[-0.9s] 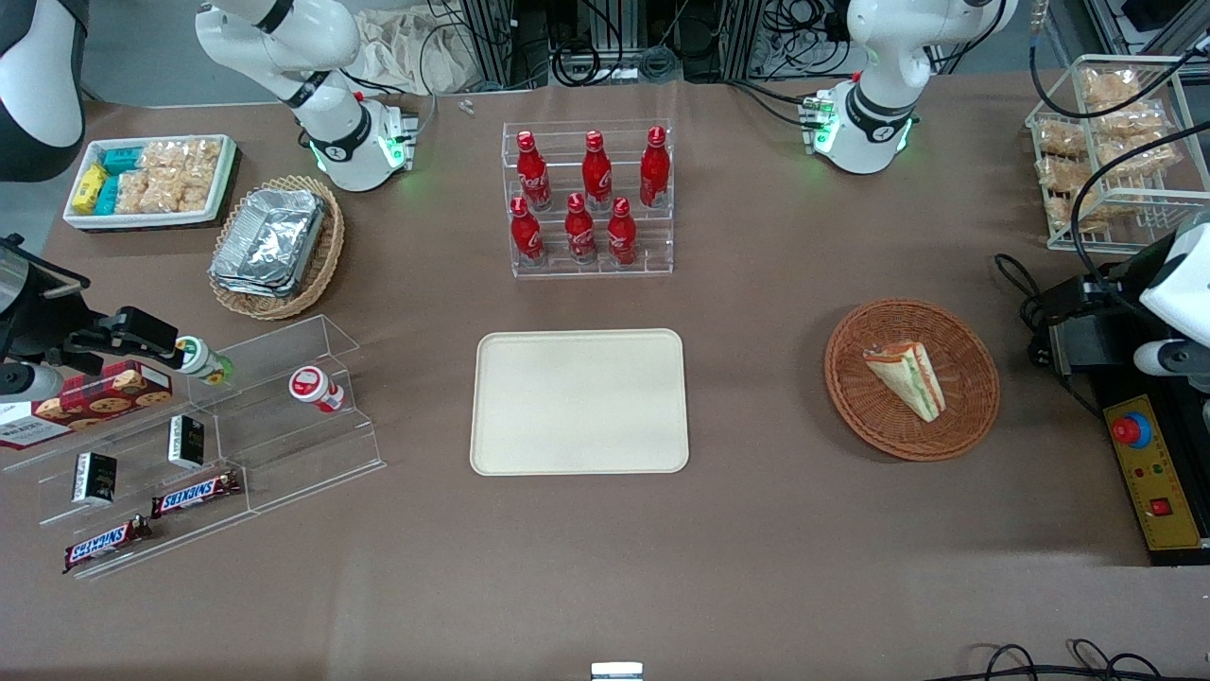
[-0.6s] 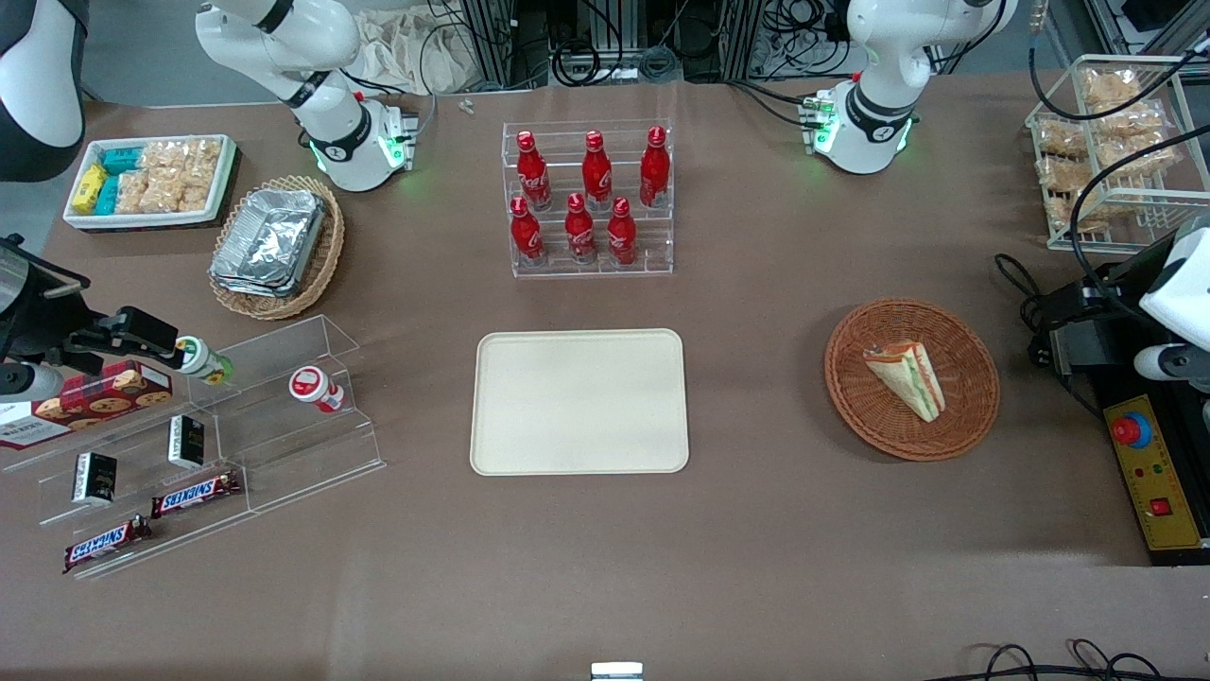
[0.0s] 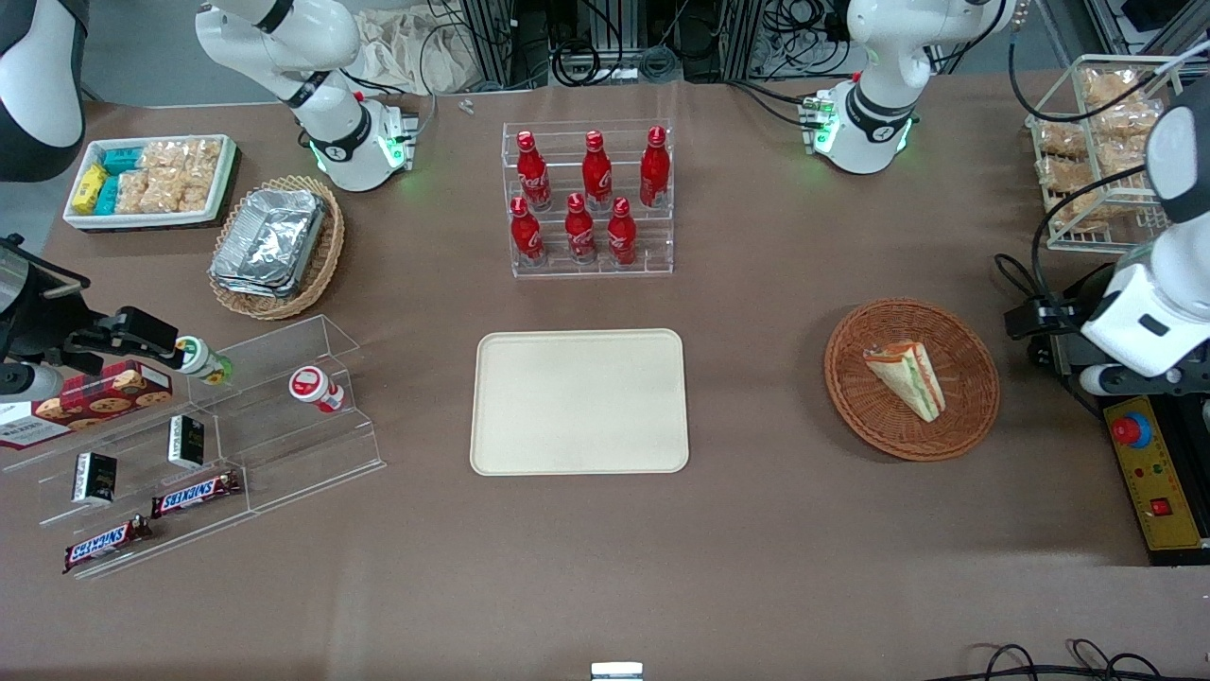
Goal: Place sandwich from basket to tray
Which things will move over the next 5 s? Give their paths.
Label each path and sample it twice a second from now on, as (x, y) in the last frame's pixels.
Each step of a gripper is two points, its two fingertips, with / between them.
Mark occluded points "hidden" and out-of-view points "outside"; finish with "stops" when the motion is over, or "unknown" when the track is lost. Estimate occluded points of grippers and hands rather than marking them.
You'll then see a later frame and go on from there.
triangular sandwich: (907, 376) (907, 376) (907, 376) (907, 376) (907, 377) (910, 379) (925, 362) (899, 344) (805, 329) (713, 354) (665, 382)
gripper: (1014, 334)/(1091, 329) (960, 333)/(1022, 316) (923, 349)/(975, 329) (902, 367)/(945, 343) (891, 373)/(925, 351) (904, 368)/(915, 360) (932, 348)/(939, 343) (902, 326)/(911, 322) (804, 300)/(813, 297) (697, 325)/(706, 325) (663, 354)/(671, 355)

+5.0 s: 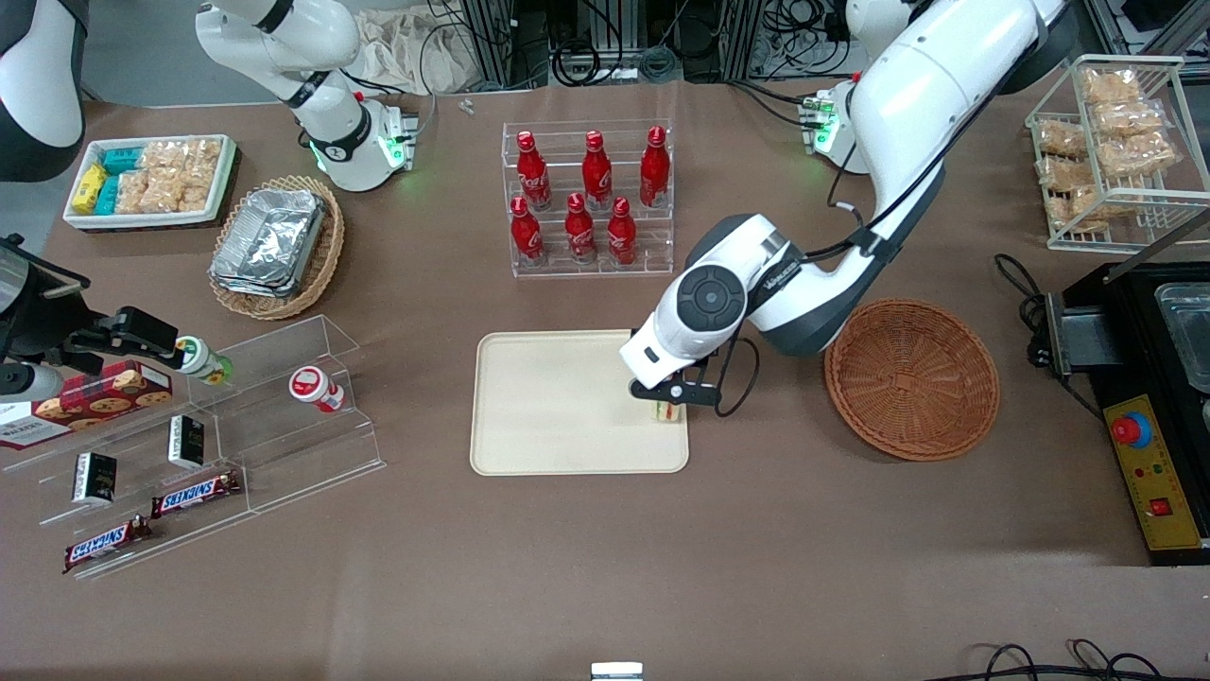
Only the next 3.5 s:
gripper: (662, 353)/(670, 354) (655, 368)/(663, 369) (654, 374)/(675, 376) (722, 370)/(781, 368) (840, 362)/(904, 357) (910, 348)/(978, 339) (945, 351)/(1013, 337) (969, 351)/(1037, 337)

